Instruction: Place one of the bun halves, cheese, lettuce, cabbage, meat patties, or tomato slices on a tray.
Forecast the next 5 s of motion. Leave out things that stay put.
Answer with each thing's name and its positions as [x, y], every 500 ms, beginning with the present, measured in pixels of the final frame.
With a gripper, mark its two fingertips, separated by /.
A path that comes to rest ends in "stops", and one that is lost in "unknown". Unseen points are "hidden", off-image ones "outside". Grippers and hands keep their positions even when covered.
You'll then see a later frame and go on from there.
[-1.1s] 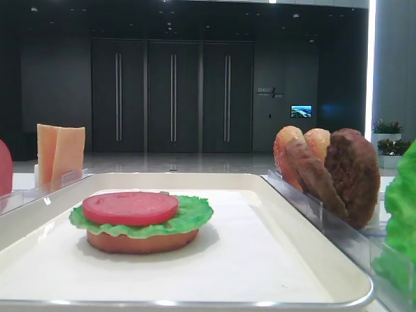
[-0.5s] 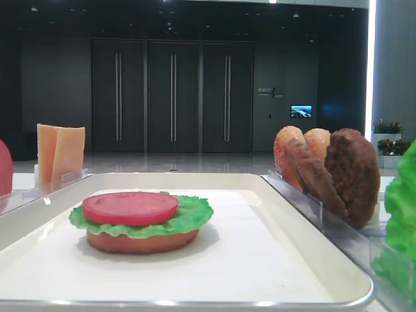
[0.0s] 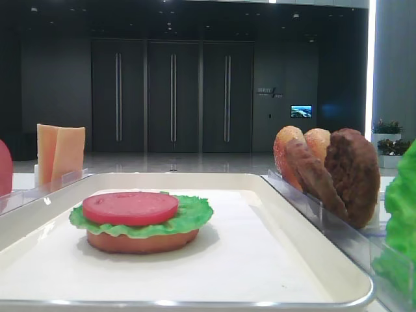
brown meat patty: [317, 182] [317, 182] [317, 182] [317, 182] [317, 182] [317, 182] [289, 165] [232, 130] [175, 94] [110, 85] [119, 135]
robot's right gripper: outside outside outside [277, 69]/[312, 68] [267, 129]/[303, 125] [267, 145]/[303, 140] [277, 171]/[303, 166] [297, 146]/[308, 143] [179, 80]/[190, 85] [119, 76]/[129, 85] [119, 110]/[128, 120]

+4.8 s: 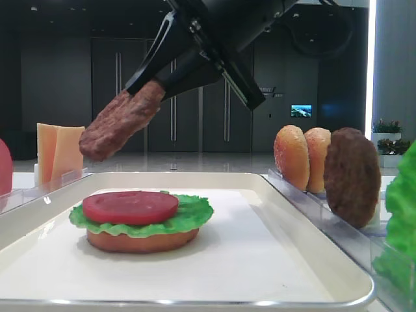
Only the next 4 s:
brown meat patty: [122, 120] [113, 163] [120, 173] [132, 196] stops
robot's right gripper: [126, 98]/[135, 107] [118, 138]/[128, 147] [124, 145]/[134, 153] [181, 114]/[211, 128] [348, 96]/[380, 95] outside outside stops

